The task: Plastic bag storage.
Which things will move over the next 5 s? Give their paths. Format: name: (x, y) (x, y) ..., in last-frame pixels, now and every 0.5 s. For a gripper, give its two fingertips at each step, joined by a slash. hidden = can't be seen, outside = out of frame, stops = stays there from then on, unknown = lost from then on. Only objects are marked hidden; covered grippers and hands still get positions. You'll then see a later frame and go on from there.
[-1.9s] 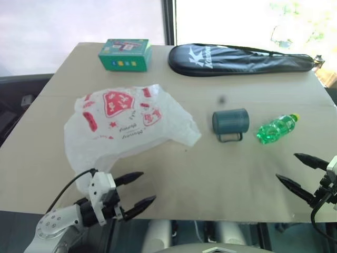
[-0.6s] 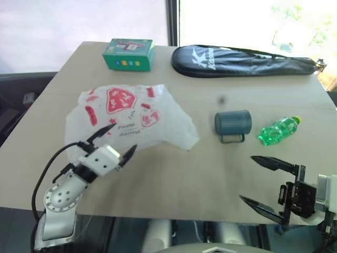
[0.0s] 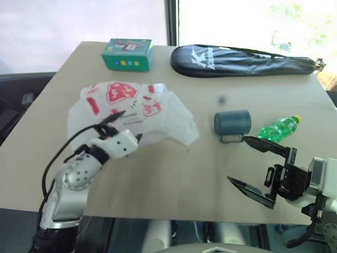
white plastic bag with red print: (128, 118) (132, 108) (141, 98) (143, 98) (145, 98) (147, 96) (144, 95) (151, 95) stops
dark teal mug: (232, 124) (232, 124) (232, 124) (231, 116) (215, 112) (182, 112) (149, 97) (147, 103) stops
green plastic bottle: (278, 130) (278, 130) (278, 130) (278, 130) (278, 130) (278, 130) (278, 130) (278, 130) (278, 130) (256, 124) (220, 114)
left gripper: (126, 111)/(142, 134) (132, 95)/(140, 96) (139, 74)/(144, 74) (140, 72)/(145, 72) (145, 71)/(149, 72) (154, 69)/(159, 70) (163, 62)/(168, 64) (157, 67)/(161, 68) (165, 69)/(170, 70) (166, 69)/(171, 71) (170, 68)/(174, 70)
right gripper: (242, 138)/(226, 176) (245, 125)/(226, 153) (249, 129)/(235, 142) (243, 122)/(231, 129) (224, 117)/(215, 123) (192, 118)/(186, 123) (150, 93)/(147, 99) (210, 90)/(196, 114) (260, 105)/(252, 121) (252, 110)/(255, 126) (215, 105)/(214, 116)

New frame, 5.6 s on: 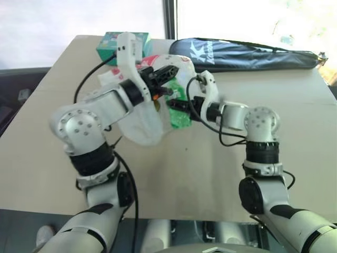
white plastic bag with red print: (150, 96) (146, 103) (155, 102) (162, 101) (164, 100) (164, 103) (161, 110) (164, 103) (171, 74) (185, 51) (191, 80)
dark teal mug: (149, 101) hidden hidden hidden hidden hidden hidden hidden hidden (163, 79) (167, 80)
green plastic bottle: (177, 103) (153, 108) (147, 117) (155, 120) (155, 119) (157, 116) (156, 123) (155, 118) (164, 111) (179, 106) (180, 103)
left gripper: (174, 66)/(179, 68) (170, 75)/(174, 77) (164, 76)/(168, 78) (177, 73)/(182, 74) (175, 69)/(180, 70) (176, 74)/(181, 75) (128, 140)/(138, 147) (144, 128)/(155, 138) (123, 59)/(127, 59) (91, 0)/(96, 0) (114, 40)/(118, 41)
right gripper: (172, 99)/(166, 103) (154, 96)/(150, 101) (199, 95)/(182, 113) (170, 97)/(158, 113) (232, 96)/(220, 103) (224, 99)/(222, 102) (222, 100)/(220, 104) (224, 91)/(221, 94) (246, 45)/(244, 47) (273, 8)/(272, 9) (262, 65)/(261, 67)

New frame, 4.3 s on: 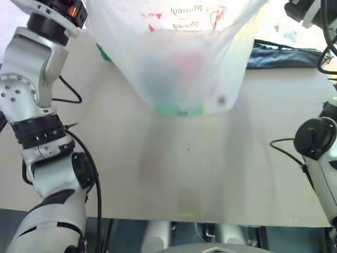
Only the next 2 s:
white plastic bag with red print: (179, 47) (195, 55) (184, 116) (184, 126) (185, 137)
dark teal mug: (160, 79) (167, 80) hidden hidden hidden
left gripper: (84, 0)/(90, 0) (101, 0)/(106, 0) (133, 101)/(136, 102) (127, 123)/(136, 127) (107, 157)/(126, 163)
right gripper: (274, 0)/(272, 0) (272, 20)/(272, 23) (246, 134)/(244, 134) (254, 133)/(238, 152) (276, 154)/(261, 179)

